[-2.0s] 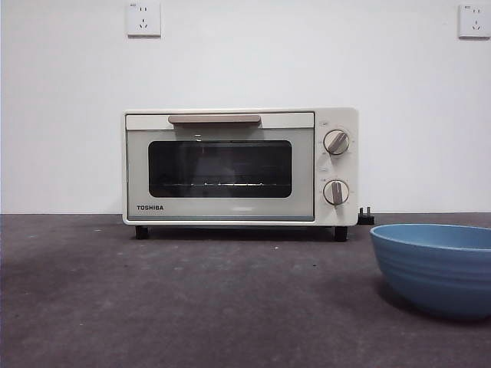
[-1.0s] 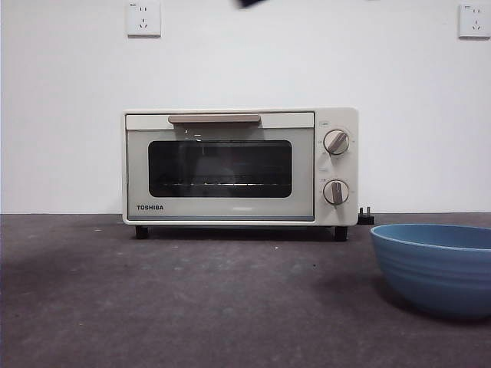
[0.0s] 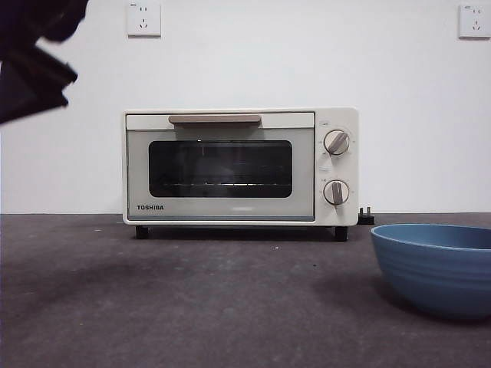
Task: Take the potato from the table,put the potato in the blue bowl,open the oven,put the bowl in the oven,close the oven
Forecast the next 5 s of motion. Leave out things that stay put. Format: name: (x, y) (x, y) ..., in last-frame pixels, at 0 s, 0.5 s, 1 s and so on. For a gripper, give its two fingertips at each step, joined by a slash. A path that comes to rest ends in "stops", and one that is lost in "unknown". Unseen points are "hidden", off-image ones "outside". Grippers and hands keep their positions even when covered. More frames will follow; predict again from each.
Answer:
brown potato: hidden hidden hidden hidden (123, 25) (341, 20) (435, 175) (446, 203) (446, 242) stops
left gripper: outside outside outside outside outside outside outside outside outside (133, 42)/(137, 38) (192, 106)/(195, 103)
right gripper: outside outside outside outside (88, 7)/(157, 26) (319, 7)/(363, 14) (412, 173)/(461, 174) (426, 204)/(472, 203) (407, 212)/(479, 219) (430, 203)/(489, 210) outside

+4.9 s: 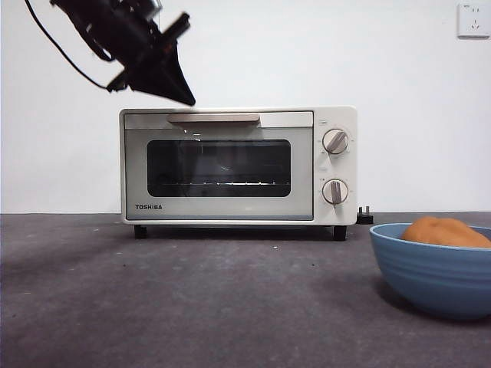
brown potato: (448, 245) (448, 245) (448, 245) (448, 245) (448, 245) (448, 245) (448, 245) (446, 246) (445, 247) hidden (249, 124)
blue bowl: (450, 269) (450, 269) (450, 269) (450, 269) (450, 269) (450, 269) (450, 269) (450, 269) (449, 270) (393, 169) (263, 133)
oven door with glass window: (220, 166) (220, 166) (217, 168) (209, 191) (205, 222) stops
left gripper: (192, 105)/(195, 102) (192, 115)/(196, 113) (197, 123)/(201, 120) (167, 184)/(174, 180) (139, 240)/(143, 237) (136, 197)/(143, 193) (79, 107)/(90, 101) (14, 29)/(28, 21) outside outside outside
right gripper: outside outside outside outside outside outside outside outside (489, 264)/(489, 272) (449, 168)/(451, 176) (305, 137)/(309, 142)

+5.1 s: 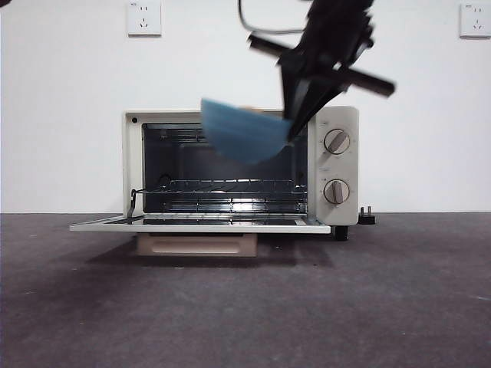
brown potato: (249, 124) (261, 139) (268, 156) hidden hidden hidden hidden hidden hidden hidden hidden
blue bowl: (246, 132) (258, 148) (264, 164) (255, 168) stops
left gripper: outside outside outside outside outside outside outside (18, 81)/(30, 76) (59, 139)/(67, 134) (50, 248)/(58, 242) (51, 245)/(56, 240)
right gripper: (286, 136)/(290, 141) (285, 150)/(289, 155) (284, 167)/(289, 174) (273, 160)/(286, 170) (278, 131)/(288, 139) (289, 75)/(297, 79) outside outside outside outside outside

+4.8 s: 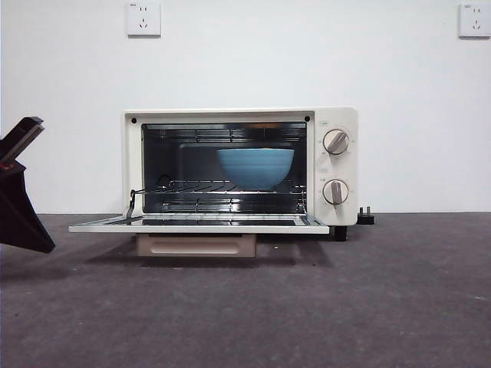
blue bowl: (255, 168) (255, 168) (255, 168) (256, 165) (257, 158) (257, 155) (257, 160) stops
oven door with glass window: (205, 225) (205, 225) (205, 225) (205, 219) (210, 190) (215, 174) (219, 167) stops
left gripper: (48, 252)/(54, 246) (56, 233)/(60, 229) (66, 245)/(69, 241) (79, 235)/(82, 231) (101, 198)/(104, 195) (118, 159)/(121, 156) (127, 125)/(129, 123) (135, 97)/(137, 95) (110, 41)/(113, 38) outside outside

